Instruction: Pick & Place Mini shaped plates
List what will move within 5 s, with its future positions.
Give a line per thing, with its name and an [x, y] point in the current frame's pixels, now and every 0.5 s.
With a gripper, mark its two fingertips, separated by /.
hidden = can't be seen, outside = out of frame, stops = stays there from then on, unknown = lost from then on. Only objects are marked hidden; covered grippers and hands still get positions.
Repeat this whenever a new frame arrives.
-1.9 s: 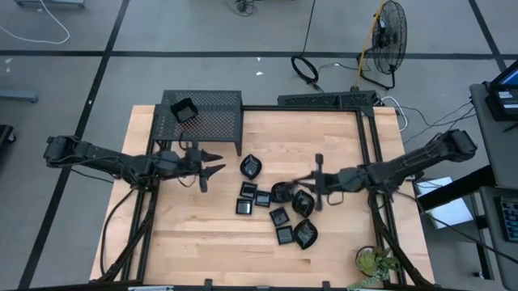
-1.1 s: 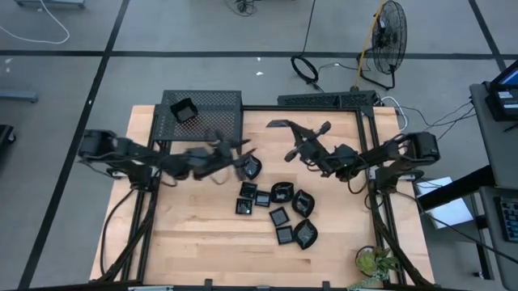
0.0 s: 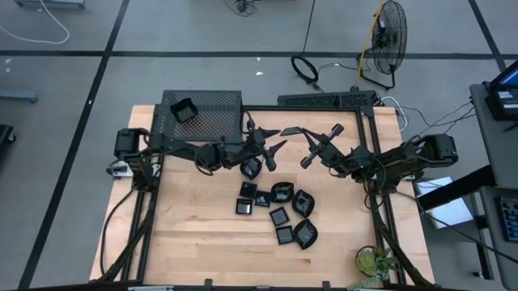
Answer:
black leaf-shaped plate: [292, 131] [270, 121] [248, 112] [228, 106] [221, 114] [214, 122] stops
black leaf-shaped plate: [303, 203] [303, 203] [303, 203] [303, 203] [303, 203] [303, 203] [303, 203] [303, 203] [306, 201] [306, 194] [306, 190]
robot's left gripper: [281, 131]/[286, 141] [281, 128]/[284, 132] [268, 117]/[268, 117] [215, 103]/[215, 103] [207, 110]/[207, 110] [203, 111]/[205, 112] [208, 101]/[211, 104] [223, 136]/[227, 148] [228, 148]/[232, 160] [231, 146]/[234, 158] [235, 149]/[239, 161]
robot's right gripper: [302, 128]/[302, 128] [300, 131]/[300, 131] [295, 141]/[302, 131] [294, 141]/[302, 130] [294, 141]/[302, 130] [294, 141]/[302, 130] [279, 159]/[283, 146] [284, 186]/[285, 175] [306, 195]/[311, 187] [307, 193]/[313, 185] [300, 166]/[307, 159]

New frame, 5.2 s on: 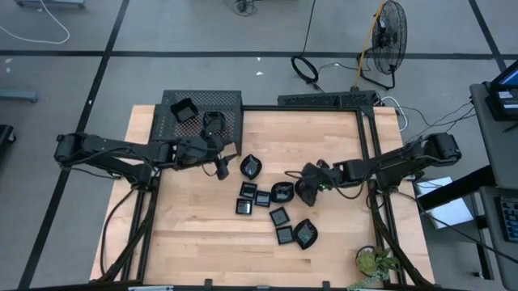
black leaf-shaped plate: [306, 189] [305, 186] [300, 178] [296, 173] [296, 174] [295, 175] [295, 179] [291, 174] [291, 150] [297, 138] [294, 139]
robot's left gripper: [233, 142]/[238, 154] [234, 141]/[239, 153] [234, 141]/[239, 153] [234, 141]/[239, 153] [234, 141]/[239, 153] [234, 141]/[239, 153] [234, 141]/[239, 153] [235, 143]/[239, 155] [247, 148]/[251, 159] [270, 147]/[274, 157] [282, 141]/[287, 152]
robot's right gripper: [298, 188]/[302, 181] [315, 203]/[318, 196] [308, 177]/[313, 171] [306, 169]/[311, 165] [299, 171]/[305, 167] [299, 172]/[303, 168] [301, 172]/[301, 172] [292, 166]/[292, 166] [300, 140]/[300, 140] [305, 131]/[305, 131] [302, 133]/[302, 133]

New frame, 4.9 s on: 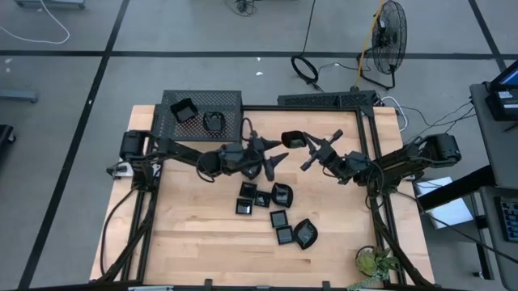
black leaf-shaped plate: [294, 139] [292, 139] [291, 140] [292, 144] [292, 145] [292, 145] [292, 145] [279, 140] [259, 133] [240, 127] [227, 124]
robot's left gripper: [283, 143]/[288, 153] [281, 140]/[287, 151] [280, 140]/[286, 151] [275, 136]/[282, 148] [275, 138]/[282, 148] [278, 138]/[284, 147] [279, 140]/[283, 146] [281, 141]/[281, 141] [274, 138]/[274, 138] [231, 122]/[231, 122] [201, 116]/[201, 116]
robot's right gripper: [303, 132]/[303, 132] [301, 137]/[301, 137] [301, 137]/[301, 137] [301, 137]/[301, 137] [301, 137]/[301, 137] [301, 137]/[301, 137] [301, 137]/[301, 137] [296, 145]/[296, 145] [292, 155]/[297, 146] stops

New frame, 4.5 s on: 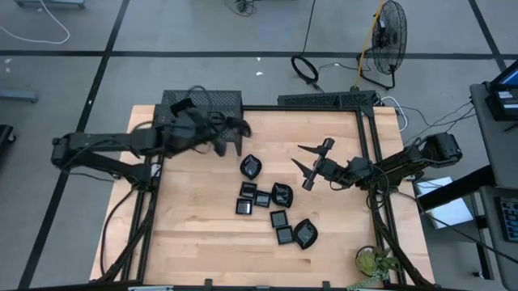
black leaf-shaped plate: [240, 127] [227, 124] [215, 121] stops
black leaf-shaped plate: [305, 234] [305, 234] [305, 234] [305, 234] [305, 234] [305, 234] [305, 234] [305, 234] [305, 234] [310, 223] [310, 213]
robot's left gripper: [231, 122]/[231, 122] [201, 116]/[201, 116] [205, 117]/[205, 117] [204, 116]/[206, 117] [204, 114]/[210, 118] [207, 125]/[212, 132] [205, 146]/[208, 154] stops
robot's right gripper: [292, 157]/[298, 146] [292, 157]/[298, 146] [292, 157]/[298, 146] [292, 157]/[298, 146] [292, 157]/[297, 146] [291, 158]/[296, 147] [287, 192]/[289, 180] [307, 231]/[311, 222] [309, 233]/[313, 224] [311, 212]/[316, 204] [315, 202]/[319, 195]

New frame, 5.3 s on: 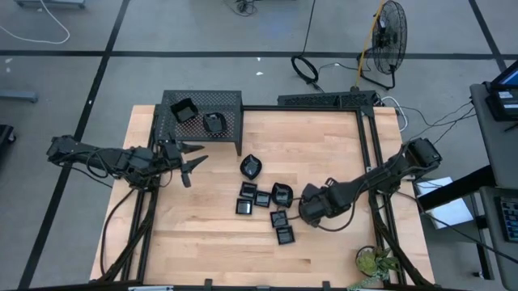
black leaf-shaped plate: [310, 212] [309, 212] [308, 213] [308, 213] [297, 207] [281, 169] [277, 152] [277, 152] [275, 154] [260, 149] [225, 129]
robot's left gripper: [206, 147]/[208, 156] [206, 147]/[208, 156] [206, 147]/[208, 156] [206, 147]/[208, 156] [207, 148]/[210, 157] [231, 161]/[232, 170] [255, 148]/[261, 159] [264, 146]/[271, 159] [266, 147]/[268, 150] [262, 150]/[262, 150] [220, 127]/[220, 127]
robot's right gripper: [314, 205]/[319, 198] [312, 210]/[316, 203] [312, 208]/[314, 206] [310, 208]/[310, 208] [303, 204]/[303, 204] [290, 158]/[290, 158] [287, 149]/[287, 149] [287, 148]/[287, 148] [283, 153]/[283, 153] [280, 163]/[286, 153] [280, 166]/[286, 155]

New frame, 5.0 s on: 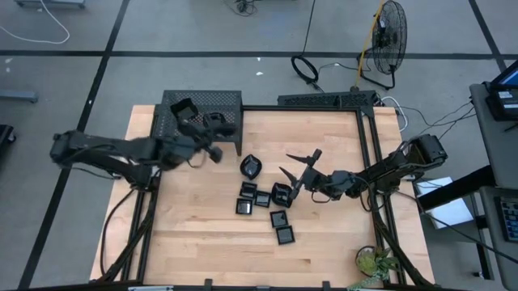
black leaf-shaped plate: [225, 129] [221, 127] [216, 124] stops
black leaf-shaped plate: [282, 195] [282, 195] [282, 195] [282, 195] [282, 195] [282, 195] [282, 195] [282, 196] [284, 200] [283, 197] [288, 167]
robot's left gripper: [220, 127]/[220, 127] [205, 114]/[206, 115] [205, 114]/[208, 115] [201, 113]/[211, 117] [203, 117]/[212, 125] [203, 130]/[209, 142] [207, 139]/[212, 151] [207, 139]/[212, 151] [207, 140]/[212, 152] [207, 141]/[213, 152] [211, 143]/[216, 154]
robot's right gripper: [280, 166]/[286, 155] [280, 165]/[286, 155] [280, 165]/[286, 155] [280, 165]/[286, 155] [279, 171]/[284, 161] [288, 189]/[293, 180] [288, 191]/[293, 183] [289, 196]/[293, 188] [289, 197]/[290, 194] [286, 194]/[286, 194] [292, 159]/[292, 159]

